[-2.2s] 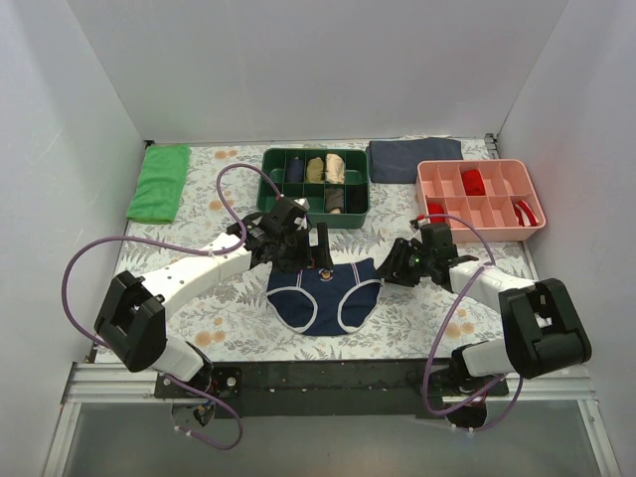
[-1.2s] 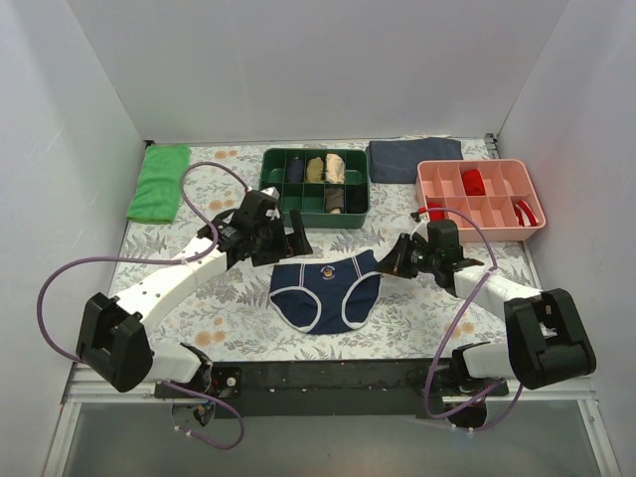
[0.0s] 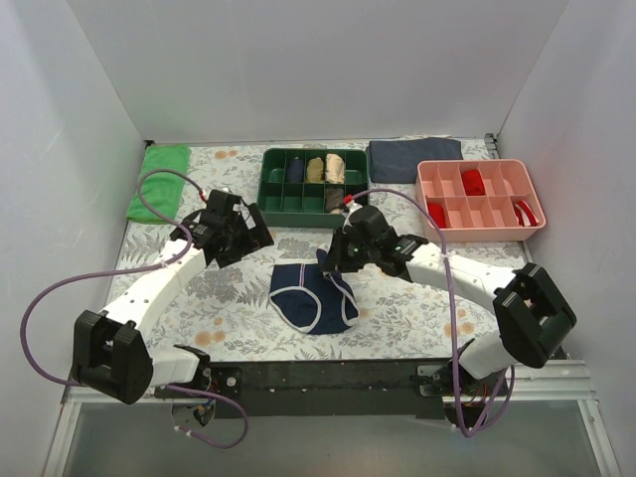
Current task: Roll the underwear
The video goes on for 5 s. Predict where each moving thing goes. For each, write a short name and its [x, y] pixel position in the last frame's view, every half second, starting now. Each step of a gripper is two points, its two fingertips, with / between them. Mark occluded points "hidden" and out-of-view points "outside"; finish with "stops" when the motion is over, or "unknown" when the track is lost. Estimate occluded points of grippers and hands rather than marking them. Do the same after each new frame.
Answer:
robot's left gripper: [240, 258]/[272, 242] [229, 259]/[261, 241] [223, 261]/[253, 241] [221, 259]/[249, 237] [221, 259]/[250, 237] [236, 257]/[263, 239] [275, 276]/[288, 268] [273, 272]/[284, 266] [275, 272]/[284, 267] [276, 270]/[284, 266] [280, 268]/[286, 266]
robot's right gripper: [321, 267]/[322, 267] [301, 278]/[302, 277] [291, 279]/[292, 279] [283, 284]/[285, 284] [290, 269]/[291, 269] [318, 268]/[324, 268] [339, 284]/[343, 284] [339, 296]/[343, 296] stops

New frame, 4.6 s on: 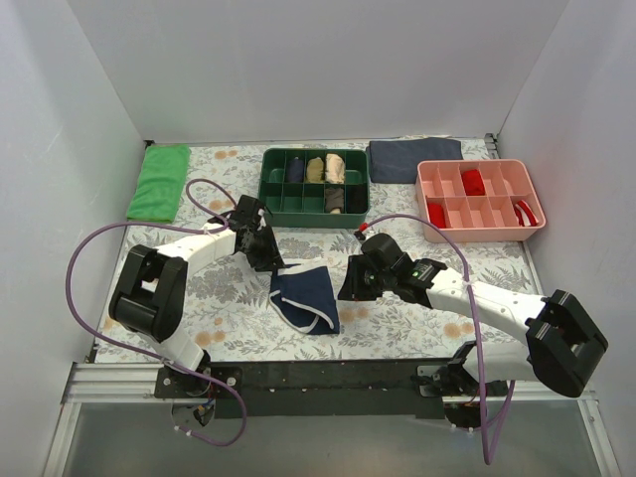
navy underwear with white trim: [305, 298] [305, 298] [305, 298] [304, 297] [303, 296] [301, 295] [299, 294] [297, 294] [295, 293] stops
robot's left gripper: [277, 269]/[284, 266] [281, 269]/[285, 267] [282, 266]/[284, 265] [284, 257]/[286, 256] [282, 260]/[284, 259] [281, 251]/[283, 251] [272, 256]/[275, 255] [266, 255]/[269, 254] [252, 259]/[265, 256] [259, 263]/[274, 257] [261, 279]/[269, 276]
robot's right gripper: [338, 296]/[342, 296] [338, 296]/[342, 296] [334, 300]/[338, 300] [327, 317]/[330, 316] [322, 325]/[325, 324] [319, 321]/[321, 321] [320, 320]/[323, 319] [317, 319]/[320, 319] [311, 320]/[313, 320] [305, 302]/[309, 301] [312, 301]/[315, 300]

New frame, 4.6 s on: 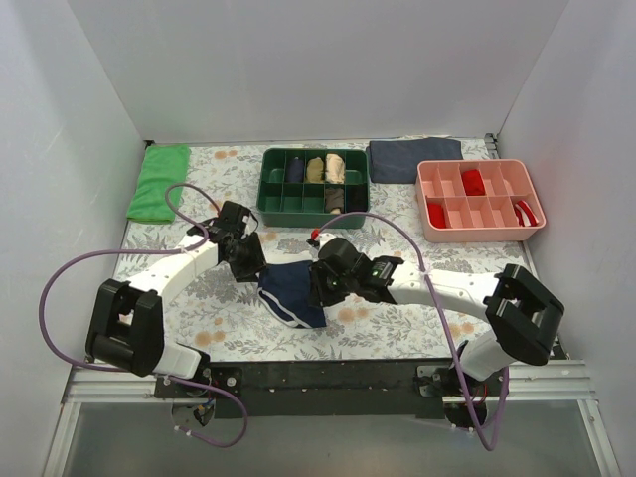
robot's left gripper: [259, 279]/[269, 274] [262, 276]/[268, 274] [260, 280]/[267, 278] [262, 284]/[266, 283] [263, 280]/[265, 280] [258, 276]/[260, 275] [254, 279]/[256, 278] [253, 283]/[255, 282] [250, 282]/[261, 278] [242, 263]/[269, 252] [264, 289]/[279, 281]
robot's right gripper: [308, 302]/[312, 300] [311, 299]/[315, 298] [311, 300]/[315, 298] [310, 303]/[314, 301] [310, 303]/[313, 302] [309, 304]/[313, 303] [302, 299]/[302, 299] [310, 320]/[310, 320] [306, 324]/[308, 324] [305, 270]/[305, 270] [296, 268]/[296, 268]

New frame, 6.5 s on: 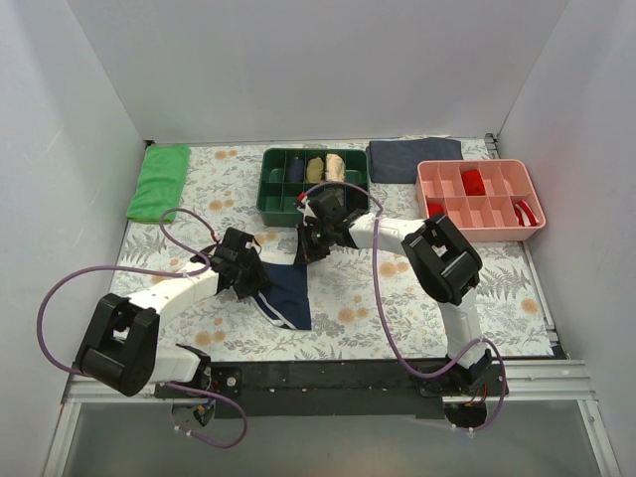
navy underwear with white trim: [282, 291] [283, 290] [285, 290] [286, 289] [287, 288] [288, 288] [289, 287] [291, 286] stops
robot's left gripper: [257, 291]/[270, 283] [255, 292]/[266, 285] [258, 263]/[276, 254] [268, 269]/[283, 263] [269, 260]/[281, 256] [270, 258]/[279, 255] [276, 247]/[278, 247] [268, 243]/[272, 242] [248, 242]/[274, 235] [238, 236]/[266, 224] [247, 251]/[274, 240]
robot's right gripper: [295, 264]/[295, 264] [310, 262]/[310, 262] [303, 260]/[307, 259] [299, 272]/[302, 271] [302, 309]/[305, 307] [300, 319]/[303, 318] [299, 320]/[301, 319] [297, 322]/[300, 321] [297, 315]/[297, 315] [306, 306]/[306, 306] [354, 307]/[355, 306]

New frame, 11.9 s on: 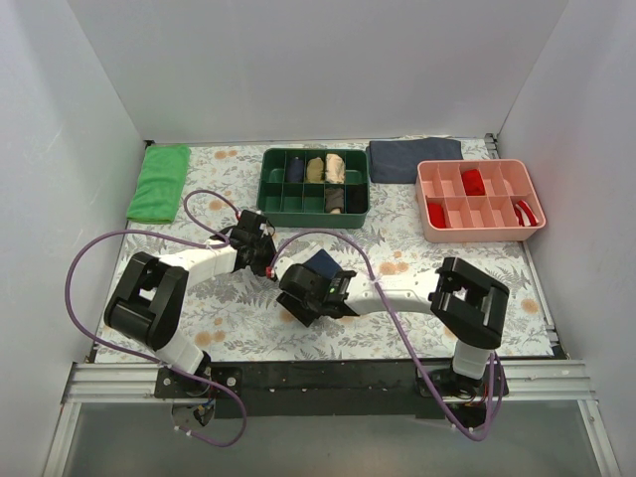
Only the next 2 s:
navy underwear with white trim: [311, 274] [313, 273] [314, 273] [313, 281] [318, 293]
robot's right gripper: [301, 313]/[312, 298] [297, 305]/[308, 292] [303, 301]/[306, 298] [309, 303]/[309, 303] [316, 317]/[316, 317]

